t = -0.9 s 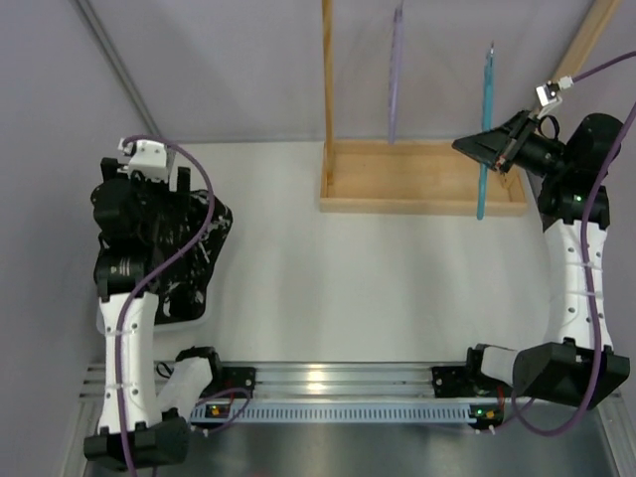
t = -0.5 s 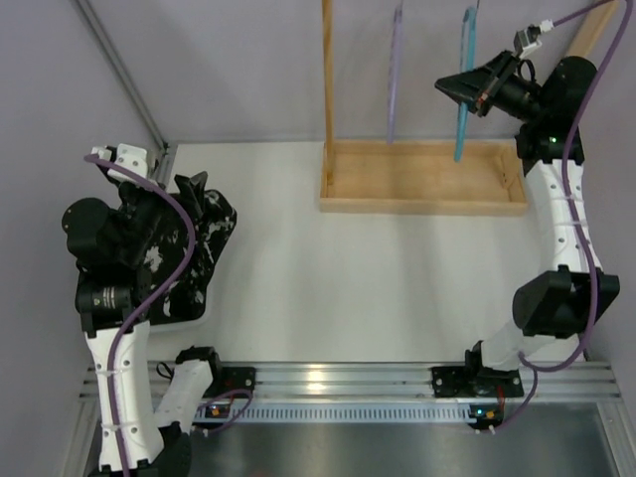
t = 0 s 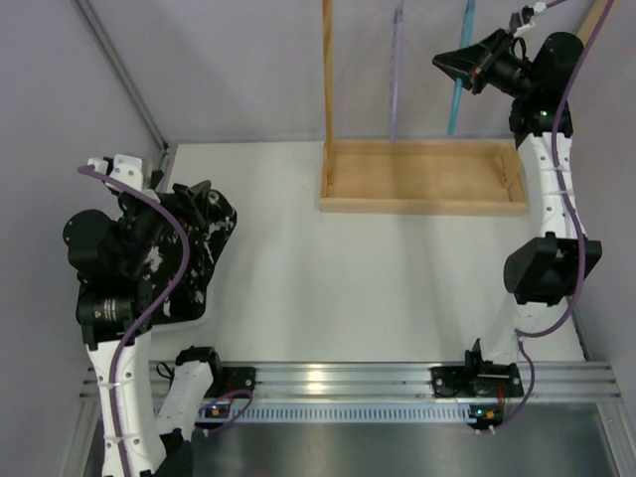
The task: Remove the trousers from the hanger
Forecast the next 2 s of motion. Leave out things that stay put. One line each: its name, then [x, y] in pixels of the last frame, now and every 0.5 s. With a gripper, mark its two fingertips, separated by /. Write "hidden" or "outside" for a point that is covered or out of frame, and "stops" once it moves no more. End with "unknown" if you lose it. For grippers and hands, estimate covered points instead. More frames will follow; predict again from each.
blue plastic hanger: [461, 60] [453, 68] [460, 69] [447, 67] [449, 63]
robot's left gripper: [162, 170]/[208, 180] [177, 172]/[217, 178] [185, 169]/[221, 169] [222, 150]/[254, 151] [284, 178]/[316, 189]
robot's right gripper: [435, 57]/[435, 57] [432, 67]/[431, 84] [464, 64]/[463, 89] [492, 109]/[503, 125] [434, 200]/[462, 196]

